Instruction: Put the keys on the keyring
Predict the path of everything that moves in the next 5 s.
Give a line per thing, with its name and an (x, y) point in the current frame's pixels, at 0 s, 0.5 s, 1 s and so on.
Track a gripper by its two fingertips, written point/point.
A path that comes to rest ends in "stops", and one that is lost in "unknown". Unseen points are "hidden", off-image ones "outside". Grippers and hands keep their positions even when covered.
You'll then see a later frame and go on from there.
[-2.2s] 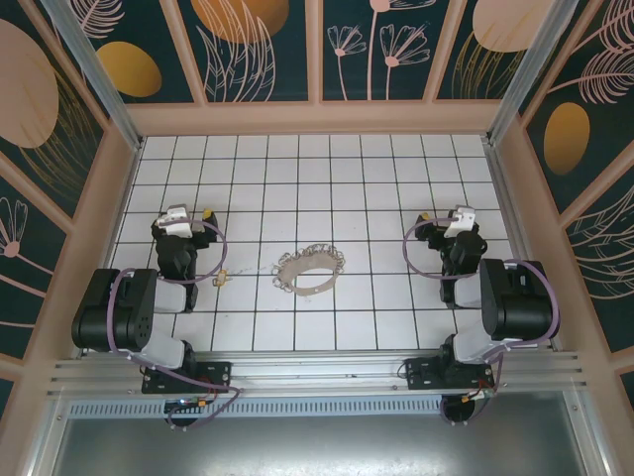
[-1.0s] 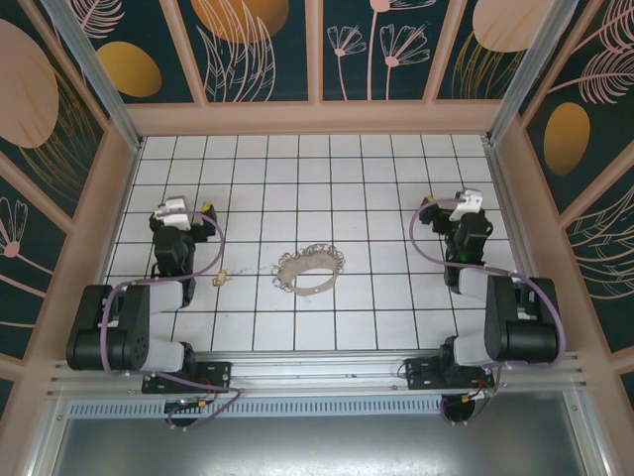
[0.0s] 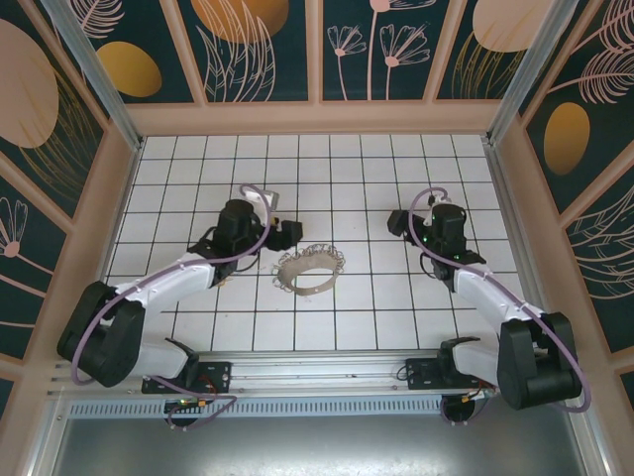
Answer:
large metal keyring with small rings: (309, 271) (309, 271) (309, 271) (309, 271) (309, 271) (309, 271) (309, 271) (309, 271) (310, 271) (311, 271) (320, 263)
robot's left gripper: (278, 220)/(300, 225) (307, 247)/(324, 256) (339, 254)/(351, 264) (343, 256)/(353, 266) (338, 264)/(347, 273) (334, 266)/(344, 274) (336, 264)/(345, 272) (336, 267)/(344, 274) (337, 268)/(343, 274) (340, 270)/(340, 270) (343, 247)/(343, 247)
robot's right gripper: (395, 216)/(421, 226) (386, 229)/(410, 240) (389, 235)/(410, 245) (394, 237)/(415, 248) (395, 243)/(416, 254) (394, 243)/(414, 255) (393, 245)/(414, 257) (393, 245)/(413, 256) (393, 245)/(413, 256) (392, 245)/(413, 256) (391, 229)/(414, 241)

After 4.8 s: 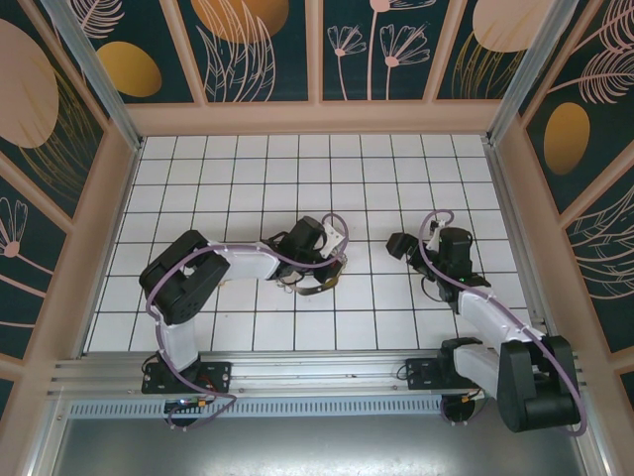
large metal keyring with small rings: (311, 271) (330, 254) (350, 237) (361, 232) (360, 230) (363, 232) (363, 233) (356, 232) (353, 229) (353, 224) (356, 223)
robot's left gripper: (339, 267)/(339, 267) (343, 230)/(343, 230) (349, 211)/(349, 211) (351, 205)/(352, 205) (353, 206)/(353, 206) (355, 208)/(355, 208) (356, 207)/(356, 207) (356, 206)/(356, 207) (356, 206)/(356, 207) (354, 201)/(357, 207) (328, 168)/(341, 182)
robot's right gripper: (391, 240)/(415, 253) (385, 214)/(403, 222) (375, 211)/(383, 210) (369, 200)/(373, 197) (362, 201)/(365, 198) (363, 200)/(366, 197) (361, 206)/(363, 203) (361, 207)/(362, 206) (360, 207)/(361, 205) (359, 203)/(360, 203) (358, 200)/(358, 200)

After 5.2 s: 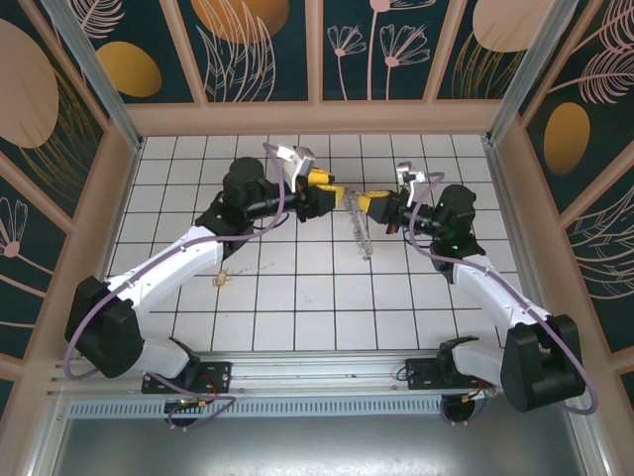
large metal keyring with small rings: (359, 223) (355, 219) (351, 214) (352, 211) (346, 215) (344, 211) (345, 212) stops
robot's left gripper: (333, 178)/(342, 190) (342, 182)/(344, 190) (346, 182)/(348, 189) (347, 181)/(348, 188) (347, 176)/(348, 182) (348, 181)/(348, 187) stops
robot's right gripper: (360, 198)/(360, 198) (366, 186)/(366, 185) (360, 183)/(360, 183) (357, 181)/(357, 181) (354, 183)/(354, 183) (353, 184)/(353, 184) (353, 185)/(353, 185) (353, 185)/(353, 185) (354, 188)/(358, 180) (381, 179)/(390, 167) (371, 183)/(375, 177)

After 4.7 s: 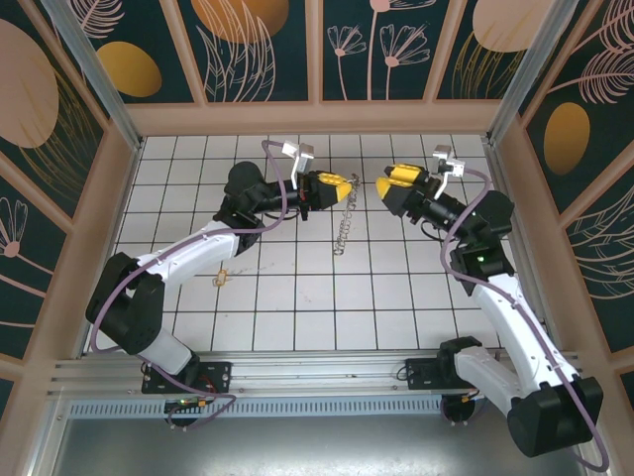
large metal keyring with small rings: (347, 215) (349, 213) (347, 218) (349, 219) (348, 219) (348, 219) (346, 214) (348, 204) (355, 189) (355, 182) (352, 185)
robot's left gripper: (349, 185)/(349, 186) (351, 185)/(351, 185) (352, 189)/(352, 189) (352, 191)/(352, 191) (352, 191)/(352, 191) (351, 191)/(351, 191) (349, 174)/(352, 185) (333, 152)/(339, 165) (336, 148)/(339, 157) (339, 143)/(340, 151) (343, 146)/(343, 152)
robot's right gripper: (379, 179)/(387, 169) (367, 186)/(370, 181) (359, 192)/(361, 188) (356, 190)/(358, 188) (357, 189)/(357, 189) (356, 190)/(356, 190) (357, 184)/(357, 184) (361, 171)/(361, 171) (367, 150)/(367, 150) (364, 148)/(364, 148) (360, 149)/(360, 149)

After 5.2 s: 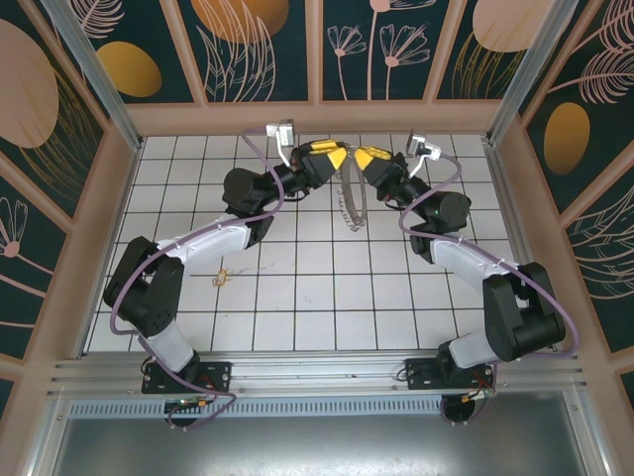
large metal keyring with small rings: (353, 187) (346, 183) (351, 188) (357, 192) (353, 202) (355, 207) (360, 211) (359, 210) (358, 209) (358, 208) (358, 200)
robot's left gripper: (343, 145)/(343, 151) (345, 147)/(346, 152) (346, 150)/(346, 151) (354, 161)/(354, 161) (358, 173)/(358, 173) (358, 177)/(358, 177) (358, 176)/(358, 176) (358, 176)/(358, 176) (358, 177)/(358, 177) (356, 176)/(356, 177) (348, 167)/(353, 179)
robot's right gripper: (359, 150)/(359, 150) (356, 151)/(356, 151) (354, 150)/(354, 150) (364, 158)/(369, 151) (370, 174)/(375, 166) (368, 181)/(372, 174) (366, 179)/(369, 174) (362, 180)/(364, 175) (362, 180)/(364, 176) (362, 178)/(362, 178) (366, 173)/(366, 173)

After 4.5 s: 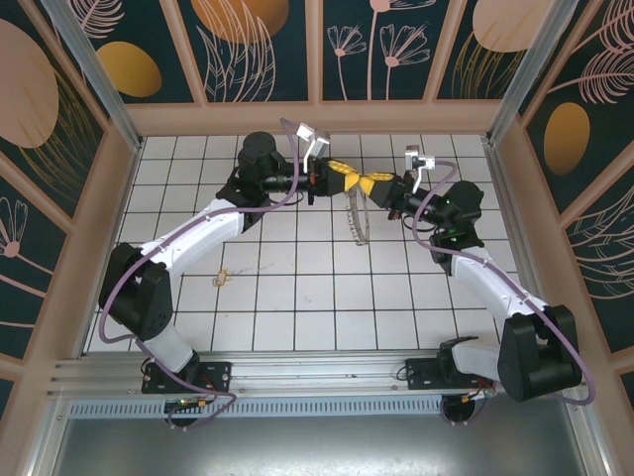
large metal keyring with small rings: (358, 208) (358, 200) (359, 191) (360, 182) (354, 182) (352, 187) (352, 193) (354, 199) (356, 205) (359, 210) (361, 213)
robot's left gripper: (356, 176)/(356, 177) (348, 167)/(353, 179) (344, 150)/(347, 159) (350, 154)/(349, 160) (352, 152)/(350, 157) (352, 154)/(351, 157) (352, 156)/(352, 156) (356, 162)/(356, 163) (359, 172)/(359, 172) (360, 181)/(360, 182) (360, 181)/(360, 181)
robot's right gripper: (362, 178)/(362, 178) (366, 173)/(366, 173) (371, 165)/(371, 165) (370, 157)/(370, 157) (362, 158)/(362, 158) (362, 158)/(362, 158) (360, 159)/(360, 159) (380, 157)/(385, 149) (377, 172)/(381, 164) (374, 176)/(378, 168) (371, 178)/(374, 173)

